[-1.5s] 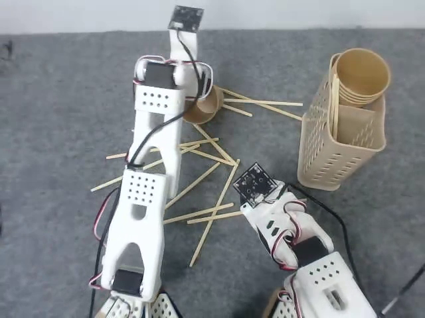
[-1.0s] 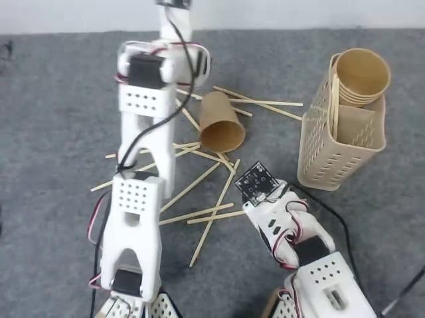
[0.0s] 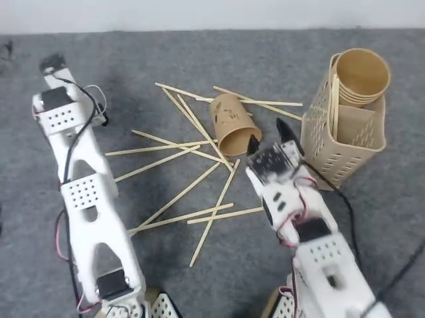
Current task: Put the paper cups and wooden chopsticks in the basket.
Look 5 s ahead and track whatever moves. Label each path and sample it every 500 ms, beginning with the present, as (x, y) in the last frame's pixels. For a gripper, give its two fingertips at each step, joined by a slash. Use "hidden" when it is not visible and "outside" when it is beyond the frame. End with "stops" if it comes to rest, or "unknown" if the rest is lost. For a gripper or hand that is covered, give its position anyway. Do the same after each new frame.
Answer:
brown paper cup: (234, 124) (232, 124) (230, 123) (231, 119) (250, 100) (305, 97) (334, 91) (363, 84) (365, 74) stops
right gripper: (253, 135)/(278, 119) (248, 134)/(267, 121) (242, 133)/(256, 123) (240, 128)/(250, 120) (265, 111)/(275, 103) (325, 108)/(337, 98) (353, 97)/(365, 91) (380, 87)/(392, 84) (379, 72)/(401, 72) (342, 65)/(373, 63) (250, 107)/(269, 90)

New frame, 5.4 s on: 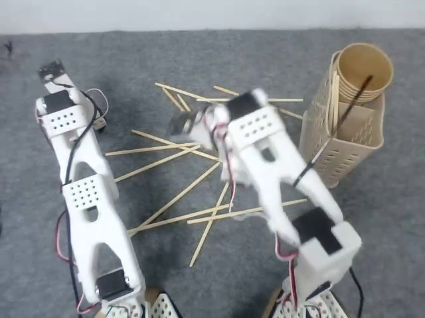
brown paper cup: (363, 73) (363, 73) (363, 73) (363, 73) (363, 73) (363, 73) (363, 73) (363, 73) (363, 73) (364, 74) (361, 81)
stack of brown paper cups: (360, 79) (360, 79) (360, 79) (360, 79) (360, 79) (360, 79) (360, 79) (360, 79) (360, 79) (361, 81) (357, 88)
wooden chopstick: (247, 211) (247, 211) (247, 211) (247, 212) (248, 198) (255, 126) (322, 78) (364, 69) hidden hidden hidden
wooden chopstick: (178, 219) (178, 219) (178, 219) (174, 210) (170, 202) (169, 195) stops
right gripper: (224, 166)/(230, 143) (236, 212)/(236, 189) (244, 221)/(244, 200) (244, 218)/(244, 205) (247, 203)/(248, 196) (261, 137)/(267, 131) (322, 77)/(333, 74) (358, 65)/(369, 65) (344, 85)/(373, 85) (335, 93)/(367, 90) (333, 104)/(364, 98)

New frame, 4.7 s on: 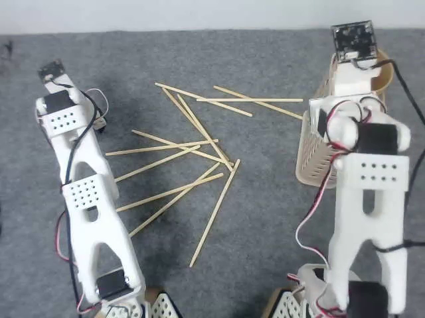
brown paper cup: (365, 75) (358, 86) (352, 96) (350, 102) (351, 105) stops
beige perforated basket: (339, 127) (337, 137) (335, 148) (337, 154) (341, 156) (346, 158) stops
stack of brown paper cups: (361, 81) (355, 92) (349, 103) (347, 109) (347, 111) stops
wooden chopstick: (204, 99) (204, 99) (204, 99) (204, 99) (204, 99) (204, 99) (204, 99) (204, 99) (204, 99) (201, 105) (195, 113)
wooden chopstick: (260, 103) (256, 107) (252, 112) (251, 113) (251, 113) (251, 113) (251, 113) (251, 113) (251, 113) (244, 120) (232, 132)
wooden chopstick: (250, 100) (244, 108) (239, 117) (237, 120) (237, 120) (237, 120) (238, 119) (238, 117) (239, 116) (231, 126) (227, 137)
right gripper: (332, 97)/(364, 93) (334, 109)/(364, 102) (336, 121)/(365, 110) (322, 135)/(350, 121) (296, 150)/(324, 133) (270, 165)/(299, 145) (260, 157)/(285, 136) (255, 142)/(274, 123) (250, 127)/(263, 110) (237, 134)/(249, 116) (222, 141)/(231, 123)

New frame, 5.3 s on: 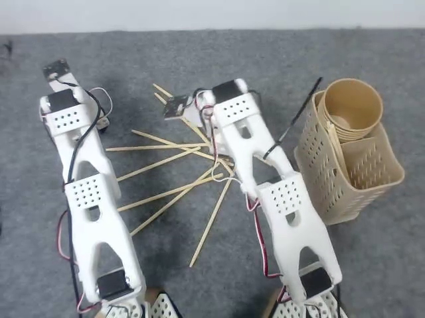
brown paper cup: (351, 108) (351, 108) (351, 108) (351, 108) (351, 108) (351, 108) (351, 108) (351, 108) (351, 108) (351, 108) (293, 112)
beige perforated basket: (347, 158) (347, 158) (347, 158) (347, 158) (347, 158) (347, 158) (347, 158) (347, 158) (347, 158) (347, 158) (317, 154)
stack of brown paper cups: (349, 115) (349, 115) (349, 115) (349, 115) (349, 115) (349, 115) hidden (349, 115) (349, 115) (349, 115) (296, 116)
wooden chopstick: (339, 154) (339, 154) (339, 154) (339, 154) (339, 154) hidden hidden hidden hidden (339, 154) (303, 162)
wooden chopstick: (194, 115) (195, 114) (195, 113) (188, 125) (207, 98) (249, 61) (316, 82) (334, 105) (337, 131) (339, 152) (300, 161)
wooden chopstick: (230, 139) (234, 136) (234, 136) (229, 142) (218, 103) (251, 64) (318, 84) (335, 107) (338, 133) (340, 154) (302, 164)
wooden chopstick: (226, 138) (226, 137) (226, 136) (226, 147) (205, 143) (200, 142) stops
wooden chopstick: (193, 129) (193, 129) (193, 129) (197, 140) (183, 134) (179, 134) stops
wooden chopstick: (203, 136) (203, 136) (203, 136) (197, 137) (188, 134) stops
right gripper: (214, 144)/(223, 126) (223, 140)/(231, 124) (225, 138)/(231, 127) (225, 143)/(228, 136) (225, 112)/(229, 105) (255, 77)/(264, 71) (323, 111)/(333, 107) (335, 122)/(349, 121) (343, 136)/(370, 135) (349, 148)/(385, 150) (258, 174)/(287, 156)

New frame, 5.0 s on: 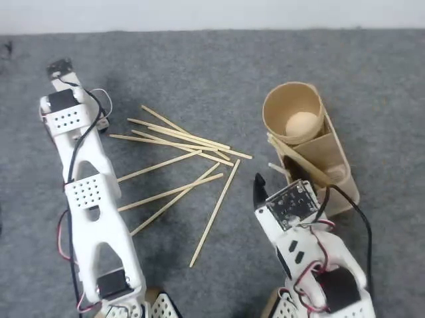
brown paper cup: (293, 112) (296, 105) (321, 98) (346, 91) (349, 91) stops
beige perforated basket: (317, 154) (318, 147) (331, 145) (344, 144) stops
stack of brown paper cups: (296, 116) (298, 110) (321, 104) (344, 97) stops
wooden chopstick: (303, 162) (303, 155) (319, 145) (334, 136) (337, 136) stops
wooden chopstick: (300, 161) (301, 152) (317, 143) (333, 134) (336, 134) stops
wooden chopstick: (302, 164) (303, 156) (321, 146) (340, 136) stops
wooden chopstick: (200, 142) (200, 142) (200, 142) (200, 142) (200, 142) (200, 142) (201, 140) (202, 137) (203, 134) (222, 117) (250, 100)
wooden chopstick: (179, 134) (179, 134) (179, 134) (179, 134) (179, 134) (179, 134) (180, 134) (181, 134) (182, 134) (197, 118) (223, 102)
wooden chopstick: (186, 133) (186, 133) (186, 133) (186, 133) (186, 133) (186, 133) (186, 132) (186, 132) (187, 132) (189, 128) (191, 125)
left gripper: (82, 127)/(104, 125) (90, 113)/(114, 111) (114, 97)/(139, 100) (138, 81)/(163, 89) (124, 82)/(146, 93) (143, 101)/(157, 121) (157, 111)/(166, 126) (172, 121)/(176, 132) (186, 131)/(186, 138) (201, 115)/(202, 122) (229, 98)/(232, 105)
right gripper: (258, 174)/(287, 156) (262, 161)/(291, 146) (307, 156)/(338, 152) (353, 152)/(384, 159) (337, 160)/(375, 160) (274, 170)/(301, 159) (269, 172)/(296, 160) (265, 174)/(291, 161) (260, 176)/(286, 162) (263, 174)/(289, 160) (265, 171)/(291, 159)

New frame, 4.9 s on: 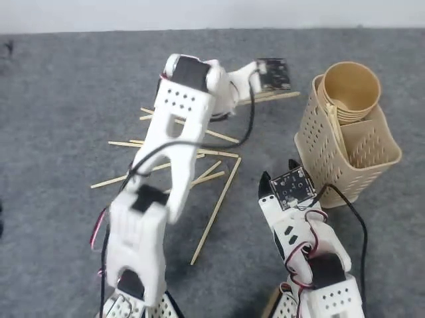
wooden chopstick: (238, 103) (298, 86) (362, 72) (410, 73) hidden (338, 135) stops
wooden chopstick: (209, 105) (282, 87) (358, 72) (408, 74) hidden (337, 132) stops
left gripper: (214, 103)/(215, 109) (288, 78)/(299, 87) (363, 58)/(382, 68) (408, 59)/(424, 70) (375, 69)/(407, 86) (311, 56)/(334, 70) (242, 79)/(256, 96) (172, 101)/(178, 122) (174, 111)/(175, 131) (181, 118)/(178, 135) (182, 126)/(181, 134)

